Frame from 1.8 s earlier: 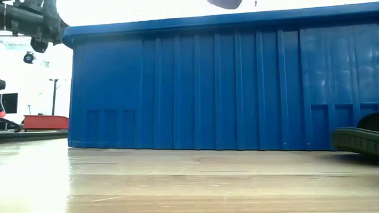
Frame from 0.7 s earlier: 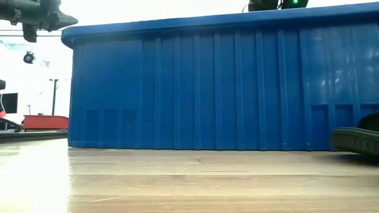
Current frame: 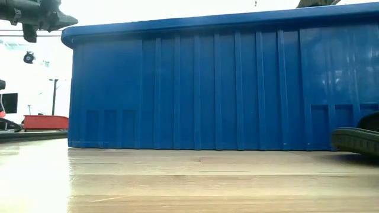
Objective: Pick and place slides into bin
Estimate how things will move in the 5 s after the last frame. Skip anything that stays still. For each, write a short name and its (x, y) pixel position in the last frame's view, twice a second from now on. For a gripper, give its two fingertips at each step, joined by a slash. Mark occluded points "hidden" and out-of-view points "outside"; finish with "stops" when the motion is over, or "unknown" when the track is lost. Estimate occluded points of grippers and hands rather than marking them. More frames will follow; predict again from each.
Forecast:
left gripper: (78, 21)/(76, 22) (78, 21)/(76, 22) (78, 21)/(76, 22) (78, 21)/(76, 22) (79, 20)/(77, 22) (79, 17)/(77, 19) (76, 15)/(74, 17) (73, 21)/(72, 23) (73, 28)/(71, 30) (79, 19)/(78, 21) (81, 18)/(79, 20)
right gripper: (285, 25)/(297, 28) (284, 21)/(302, 28) (281, 20)/(302, 28) (269, 18)/(295, 26) (236, 15)/(266, 19) (214, 19)/(238, 21) outside outside outside outside outside

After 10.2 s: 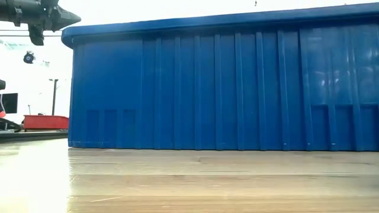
right gripper: outside outside (266, 27)/(276, 28) (269, 32)/(279, 33) (274, 40)/(284, 41) (278, 43)/(288, 45) (281, 39)/(290, 41) (275, 36)/(293, 40) (260, 26)/(292, 34) (255, 17)/(287, 24) outside

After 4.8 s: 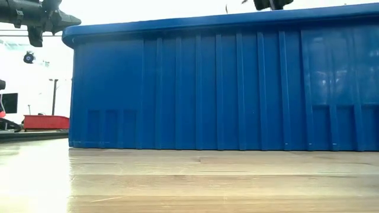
dark green slide sandal: hidden hidden hidden hidden hidden hidden hidden hidden (342, 82) (302, 1) (313, 7)

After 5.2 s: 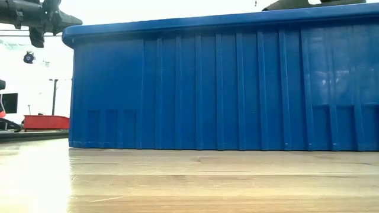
blue plastic bin: (231, 84) (231, 84) (231, 84) (231, 84) (227, 83) (227, 83) (227, 83) (229, 84) (238, 84) stops
right gripper: outside (277, 25)/(287, 26) (288, 33)/(298, 34) (300, 41)/(309, 42) (301, 41)/(310, 43) (295, 38)/(309, 40) (277, 30)/(311, 36) (277, 25)/(313, 29) (284, 20)/(318, 25) (281, 2)/(309, 13) outside

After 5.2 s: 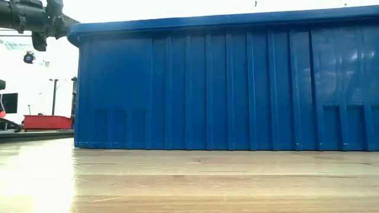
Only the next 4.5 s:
left gripper: (82, 23)/(80, 25) (82, 24)/(80, 26) (82, 25)/(81, 27) (83, 27)/(81, 29) (83, 27)/(81, 29) (87, 18)/(84, 20) (92, 22)/(90, 24) (91, 34)/(88, 36) (90, 44)/(88, 47) (95, 50)/(91, 54)
right gripper: outside outside (326, 18)/(340, 20) (327, 24)/(340, 25) (312, 18)/(328, 22) (297, 18)/(311, 23) (292, 20)/(305, 25) (312, 21)/(321, 25) (319, 21)/(328, 25) (321, 21)/(330, 25)

